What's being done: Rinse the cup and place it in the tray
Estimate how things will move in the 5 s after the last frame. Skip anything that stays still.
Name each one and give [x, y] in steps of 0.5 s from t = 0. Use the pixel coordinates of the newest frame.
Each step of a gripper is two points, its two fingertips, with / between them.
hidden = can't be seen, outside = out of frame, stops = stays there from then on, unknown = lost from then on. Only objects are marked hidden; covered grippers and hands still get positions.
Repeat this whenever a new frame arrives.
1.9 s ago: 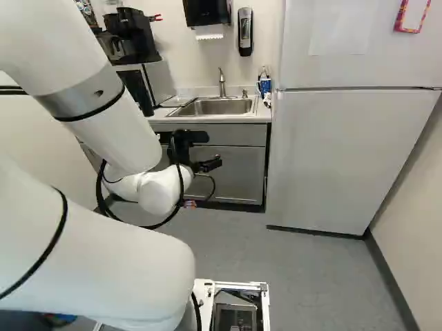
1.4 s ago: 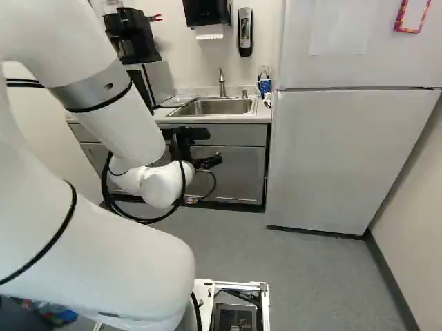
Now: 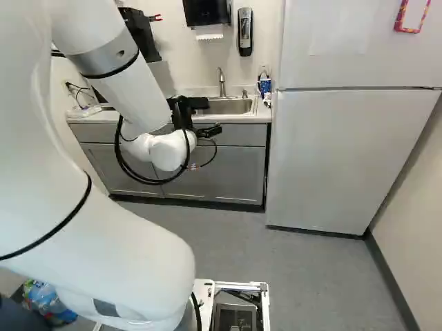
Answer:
black robot gripper: [179, 124]/[219, 125] [178, 116]/[218, 116] [177, 108]/[217, 108] [177, 101]/[218, 101] [177, 94]/[218, 94] [177, 88]/[218, 88] [176, 84]/[218, 83] [176, 78]/[218, 77] [176, 73]/[218, 72] [176, 67]/[217, 67] [175, 61]/[217, 61]

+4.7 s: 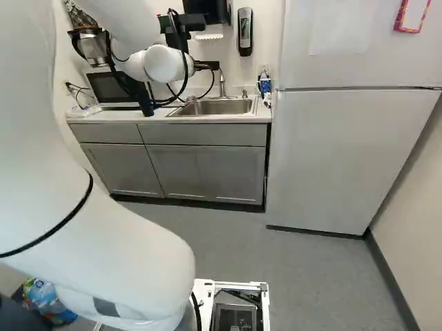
dark blue cup: [146, 104] [146, 104] [146, 104] [144, 105] [143, 105] [131, 108] [125, 111] [131, 113] [132, 114] [125, 117] [124, 118]
metal faucet handle: [221, 72] [221, 72] [221, 72] [221, 73] [221, 73] [214, 74] [215, 75] [228, 75] [237, 75] stops
black robot gripper: [175, 66]/[217, 65] [175, 59]/[217, 59] [174, 52]/[216, 52] stops

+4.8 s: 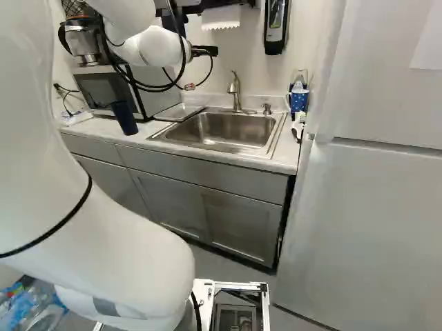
black robot gripper: [174, 52]/[216, 52] [181, 53]/[221, 53] [188, 55]/[226, 56] [195, 61]/[231, 63] [201, 67]/[234, 70] [205, 70]/[236, 74] [208, 68]/[238, 72] [208, 66]/[238, 69] [207, 65]/[238, 68] stops

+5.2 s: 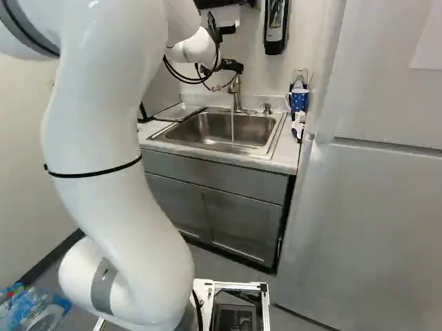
black robot gripper: [207, 65]/[242, 69] [206, 71]/[244, 77] [203, 87]/[246, 94] [201, 103]/[247, 110] [201, 104]/[247, 111] [192, 104]/[238, 110] [181, 105]/[226, 109] [171, 106]/[215, 109] [162, 108]/[204, 110] [151, 110]/[192, 110] [140, 111]/[181, 109]

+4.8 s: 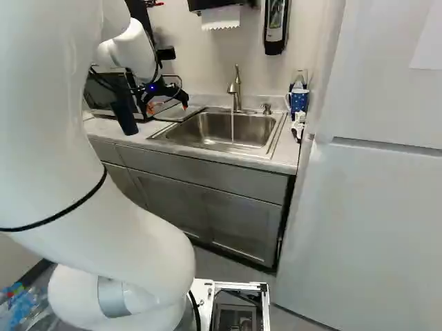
black robot gripper: [144, 110]/[185, 110] [134, 111]/[174, 109] [125, 112]/[164, 109] [115, 119]/[154, 114] [109, 120]/[147, 115] [106, 119]/[143, 114] [104, 118]/[140, 113] [104, 117]/[139, 112] [104, 116]/[139, 111] [104, 116]/[139, 111] [106, 120]/[141, 116]

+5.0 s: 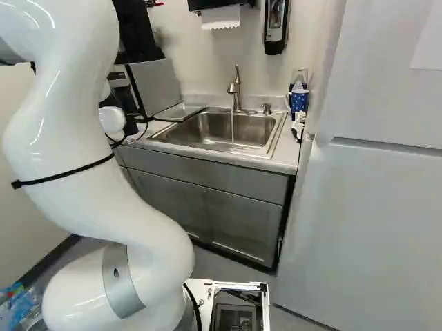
dark blue cup: [124, 118] [124, 118] [124, 118] [124, 118] [126, 117] [131, 113] [138, 110] [148, 109] [158, 108] [168, 108] [177, 108]
black robot gripper: [106, 120]/[141, 116] [110, 123]/[142, 119] [112, 123]/[140, 120] [115, 123]/[137, 120] [117, 123]/[137, 120] [122, 118]/[142, 116] [129, 116]/[150, 113] [138, 114]/[159, 112] [148, 114]/[169, 112] [158, 113]/[179, 111] [168, 113]/[189, 111]

